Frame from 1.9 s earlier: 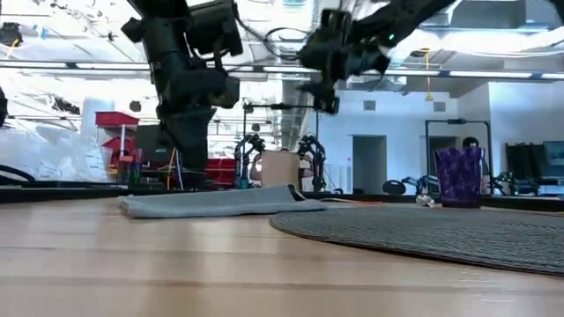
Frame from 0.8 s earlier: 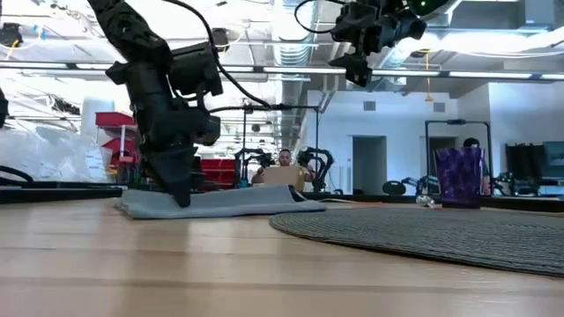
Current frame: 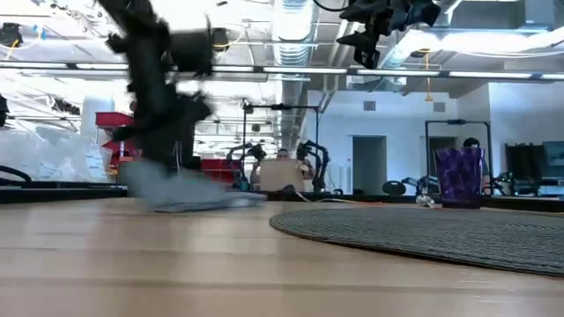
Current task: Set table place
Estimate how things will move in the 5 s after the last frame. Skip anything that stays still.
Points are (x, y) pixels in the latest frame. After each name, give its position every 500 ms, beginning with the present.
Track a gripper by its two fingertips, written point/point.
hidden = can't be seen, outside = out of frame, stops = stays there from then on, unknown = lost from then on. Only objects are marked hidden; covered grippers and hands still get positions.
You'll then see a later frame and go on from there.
folded gray cloth napkin: (188, 189) (126, 200) (117, 202) (114, 202) (97, 206) (84, 209) stops
left gripper: (159, 178)/(167, 176) (100, 191)/(113, 186) (111, 176)/(129, 166) (145, 198)/(150, 194) (126, 197)/(132, 192) (130, 181)/(136, 177) (224, 124)/(226, 120) (289, 131)/(292, 128) (299, 152)/(303, 149) (310, 173)/(314, 169) (316, 176)/(320, 172)
right gripper: (336, 41)/(340, 42) (337, 41)/(342, 43) (344, 44)/(348, 46) (350, 38)/(354, 40) (371, 17)/(375, 18) (392, 0)/(396, 0) (405, 7)/(410, 8) (395, 39)/(399, 41) (394, 48)/(398, 50) (393, 58)/(397, 59) (388, 76)/(392, 78)

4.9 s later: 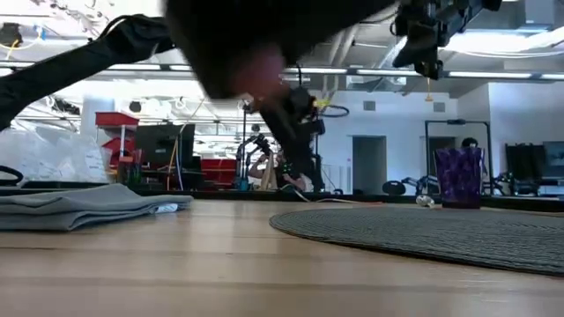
fork with red handle: (337, 200) (337, 200) (337, 200) (337, 200) (337, 200) (336, 200) (331, 200) (329, 200) (327, 200) (323, 200) (319, 201)
left gripper: (318, 189)/(323, 186) (305, 120)/(309, 118) (312, 59)/(316, 56) (305, 68)/(309, 65) (304, 69)/(308, 66) (303, 70)/(308, 67) (299, 71)/(303, 68) (297, 69)/(301, 66) (293, 68)/(297, 65) (298, 80)/(302, 77) (305, 96)/(309, 92)
right gripper: (392, 65)/(397, 67) (369, 122)/(374, 123) (346, 166)/(351, 168) (344, 184)/(348, 186) (350, 191)/(355, 193) (354, 197)/(359, 198) (332, 198)/(338, 199) (330, 196)/(335, 197) (341, 198)/(347, 199) (351, 151)/(357, 153) (362, 92)/(367, 94)

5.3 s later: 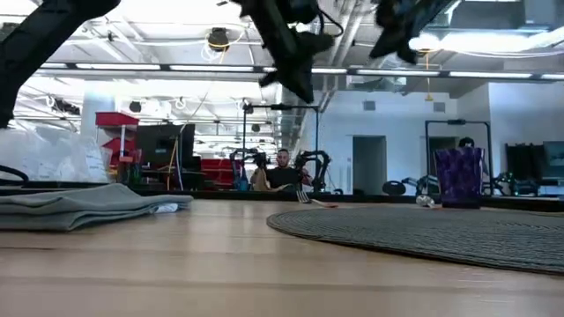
left gripper: (309, 105)/(313, 101) (308, 139)/(320, 134) (307, 172)/(327, 166) (304, 184)/(324, 178) (312, 186)/(328, 180) (312, 188)/(322, 183) (315, 184)/(323, 179) (316, 140)/(321, 136) (318, 51)/(322, 48) outside outside
right gripper: (368, 56)/(373, 58) (401, 53)/(406, 54) (434, 49)/(439, 51) (451, 51)/(455, 53) (450, 49)/(454, 51) (449, 50)/(453, 52) (443, 52)/(447, 54) (412, 71)/(416, 73) (367, 125)/(372, 127) (341, 170)/(346, 171) (325, 198)/(331, 199)

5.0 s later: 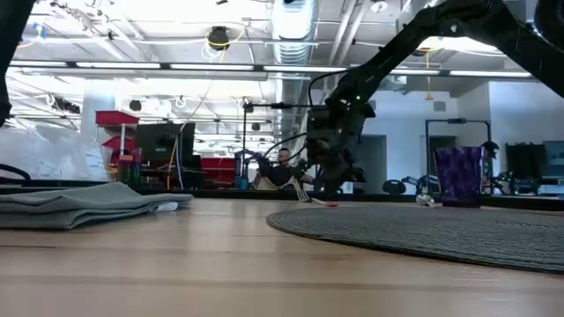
fork with red handle: (316, 202) (310, 202) (305, 203) (299, 203) (299, 203) (299, 203) (299, 202) (299, 199) (248, 137) (149, 132) (95, 183)
left gripper: outside outside outside (248, 106)/(252, 103) (280, 164)/(285, 162) (294, 186)/(309, 186) (295, 193)/(310, 192) (292, 199)/(300, 198) (252, 144)/(256, 141) (167, 144)/(173, 142) (109, 191)/(116, 189)
right gripper: (325, 198)/(331, 199) (330, 159)/(335, 160) (334, 121)/(339, 122) (338, 82)/(343, 83) (392, 58)/(397, 59) (429, 61)/(433, 62) (438, 63)/(442, 64) (437, 61)/(441, 63) (436, 59)/(441, 61) (438, 52)/(442, 54) (441, 48)/(445, 50)

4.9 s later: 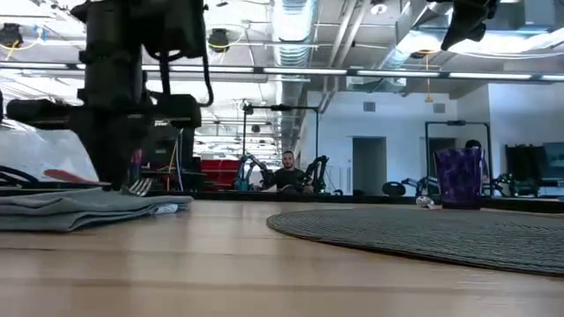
fork with red handle: (99, 183) (86, 188) (85, 198) stops
round gray woven placemat: (439, 236) (439, 236) (439, 236) (439, 236) (439, 236) (439, 236) (439, 236) (439, 236) (439, 236) (442, 236) (410, 238)
left gripper: (113, 190)/(119, 188) (95, 197)/(104, 195) (100, 183)/(112, 182) (141, 136)/(153, 136) (242, 95)/(248, 84) (311, 100)/(316, 92) (324, 117)/(328, 109) (311, 135)/(316, 127) (307, 172)/(312, 167) (313, 208)/(320, 204) (269, 214)/(275, 211)
right gripper: (441, 48)/(445, 50) (441, 48)/(445, 50) (441, 49)/(445, 50) (442, 49)/(446, 51) (449, 59)/(454, 60) (473, 95)/(478, 96) (476, 106)/(480, 108) (496, 114)/(502, 115) (512, 134)/(518, 135) (510, 138)/(517, 139) (506, 137)/(512, 138)

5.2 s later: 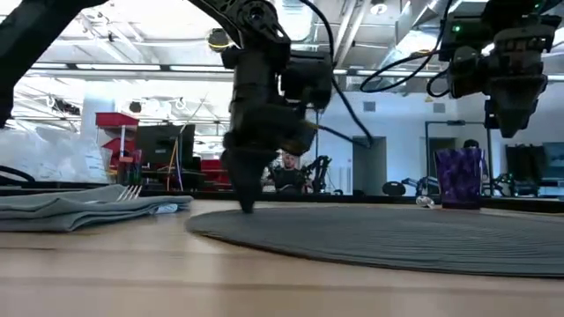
round gray woven placemat: (394, 239) (336, 234) (321, 227) stops
left gripper: (247, 214)/(251, 211) (206, 210)/(211, 209) (203, 199)/(208, 197) (309, 113)/(315, 109) (404, 66)/(411, 59) (514, 82)/(517, 63) (562, 106)/(562, 79) (562, 101)/(562, 78) (562, 88)/(562, 70) outside outside
right gripper: (504, 137)/(510, 137) (502, 138)/(509, 139) (504, 140)/(510, 141) (553, 132)/(554, 133) outside outside outside outside outside outside outside

